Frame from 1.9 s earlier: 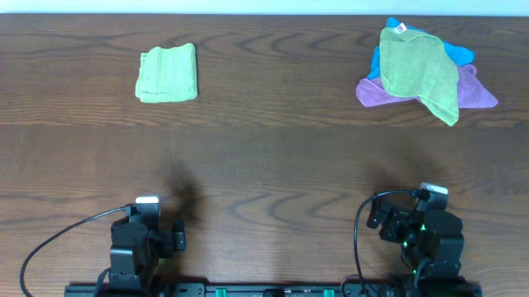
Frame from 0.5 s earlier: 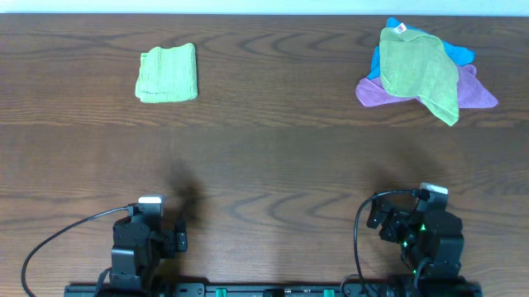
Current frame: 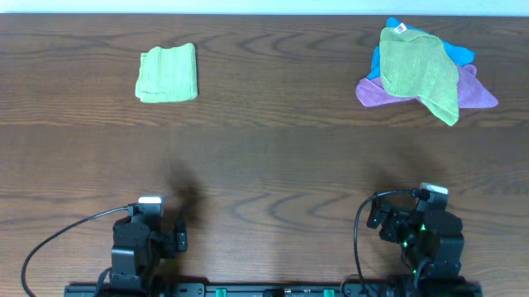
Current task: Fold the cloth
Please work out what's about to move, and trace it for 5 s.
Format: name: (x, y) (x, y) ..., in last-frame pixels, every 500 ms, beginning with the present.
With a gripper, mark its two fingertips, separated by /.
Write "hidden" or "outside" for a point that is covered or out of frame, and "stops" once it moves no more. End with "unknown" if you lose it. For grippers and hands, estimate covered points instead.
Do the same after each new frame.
green cloth with white tag: (419, 69) (419, 69) (419, 69) (419, 69) (419, 69) (419, 69) (419, 69) (419, 68) (417, 66) (410, 61) (398, 54)
robot's right gripper: (376, 196)/(415, 206) (376, 196)/(415, 206) (372, 161)/(409, 169) (435, 63)/(441, 95) (416, 63)/(407, 92) (409, 71)/(398, 101) (427, 62)/(424, 91) (420, 55)/(415, 84) (389, 72)/(383, 105) (411, 76)/(411, 96) (420, 82)/(420, 82)

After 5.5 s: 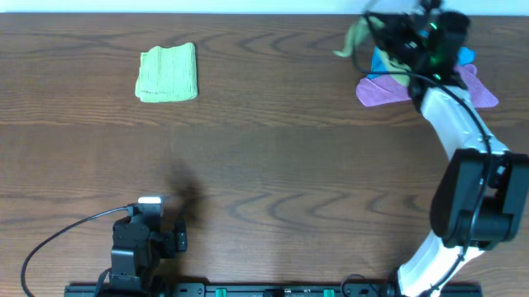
green cloth with white tag: (387, 46) (315, 72) (280, 98) (287, 114) stops
robot's left gripper: (140, 214)/(180, 215) (140, 214)/(180, 215) (140, 214)/(180, 215) (140, 214)/(180, 215) (140, 214)/(180, 215) (140, 214)/(180, 215) (140, 214)/(180, 215) (164, 210)/(197, 204) (188, 205)/(211, 193) (208, 189)/(245, 180) (211, 169)/(246, 162)
robot's right gripper: (361, 13)/(361, 13) (281, 73)/(281, 73) (272, 128)/(272, 128) (243, 148)/(278, 154) (254, 164)/(289, 166) (246, 184)/(281, 167) (261, 177)/(296, 157) (342, 152)/(386, 141) (341, 153)/(384, 146) (338, 150)/(380, 143) (330, 144)/(368, 138)

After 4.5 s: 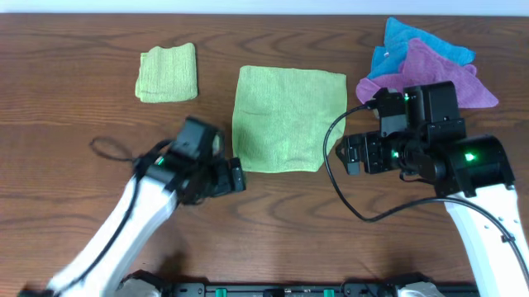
green cloth with white tag: (288, 118) (288, 118) (288, 118) (288, 118) (291, 116) (295, 111) (302, 103) (303, 101) (303, 97) stops
robot's left gripper: (208, 189)/(245, 180) (211, 169)/(246, 162) (214, 161)/(241, 155) (226, 162)/(238, 159) (231, 156)/(231, 156) (248, 121)/(248, 121) (266, 82)/(266, 82) (267, 80)/(268, 79) (269, 76)/(270, 75) (272, 73)/(273, 73) (274, 67)/(275, 67)
robot's right gripper: (338, 150)/(380, 143) (330, 144)/(368, 138) (327, 155)/(363, 147) (334, 153)/(371, 147) (335, 169)/(371, 166) (305, 184)/(338, 174) (298, 177)/(334, 171) (293, 157)/(328, 159) (297, 137)/(333, 143) (310, 145)/(331, 148) (326, 154)/(334, 155)

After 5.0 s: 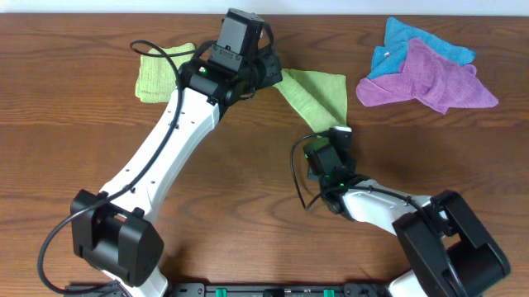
green cloth with white tag: (307, 97) (305, 99) (304, 100) (303, 99) (303, 98) (303, 97) (303, 97) (303, 97) (299, 104) (295, 115) (293, 134)
robot's left gripper: (274, 67)/(275, 67) (269, 68)/(270, 68) (266, 67)/(267, 67) (266, 67)/(266, 67) (266, 66)/(266, 66) (266, 66)/(266, 66) (266, 64)/(267, 64) (267, 64)/(267, 64) (266, 64)/(267, 64) (248, 112)/(249, 112) (243, 130)/(244, 130)
robot's right gripper: (326, 154)/(334, 155) (296, 158)/(331, 161) (293, 157)/(328, 162) (284, 154)/(315, 167) (285, 157)/(319, 149) (298, 144)/(327, 133) (316, 148)/(330, 144) (315, 146)/(326, 143) (319, 146)/(319, 146) (338, 165)/(338, 165) (332, 165)/(332, 165)

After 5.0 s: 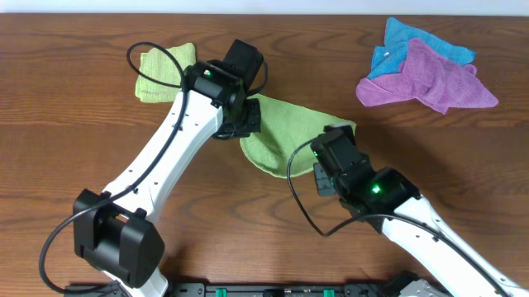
green cloth with white tag: (293, 134) (290, 148) (286, 161) (286, 161) (286, 161) (288, 158) (288, 157) (288, 158) (288, 158) stops
robot's left gripper: (243, 130)/(244, 130) (216, 152)/(247, 152) (224, 133)/(263, 136) (248, 132)/(278, 136) (263, 130)/(264, 130) (257, 137)/(258, 137) (259, 134)/(259, 134) (259, 129)/(259, 129) (259, 124)/(260, 124) stops
robot's right gripper: (332, 165)/(332, 165) (321, 192)/(344, 186) (317, 171)/(325, 169) (350, 148)/(350, 148) (331, 145)/(331, 145) (331, 119)/(331, 119) (324, 124)/(324, 124) (335, 120)/(335, 120) (351, 140)/(351, 140) (351, 149)/(351, 149) (339, 146)/(339, 146)

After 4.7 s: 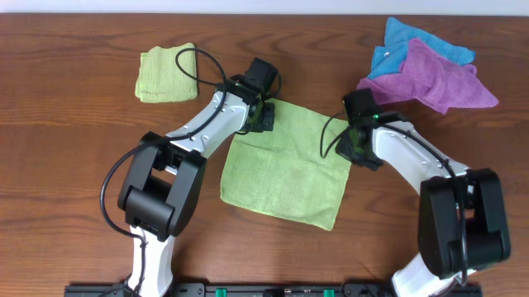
green cloth with white tag: (287, 163) (287, 162) (287, 162) (289, 155) (293, 150) (301, 151) stops
robot's left gripper: (258, 123)/(259, 123) (258, 123)/(259, 123) (258, 123)/(259, 123) (257, 125)/(258, 125) (254, 126)/(257, 126) (217, 141)/(259, 146) (209, 185)/(244, 194) (219, 176)/(253, 184) (224, 166)/(260, 174) stops
robot's right gripper: (357, 157)/(357, 157) (334, 147)/(334, 147) (340, 149)/(340, 149) (333, 125)/(333, 125) (322, 121)/(337, 125) (314, 145)/(353, 151) (322, 200)/(357, 210) (333, 215)/(359, 229) (342, 199)/(360, 212) (345, 202)/(354, 210) (347, 202)/(351, 206)

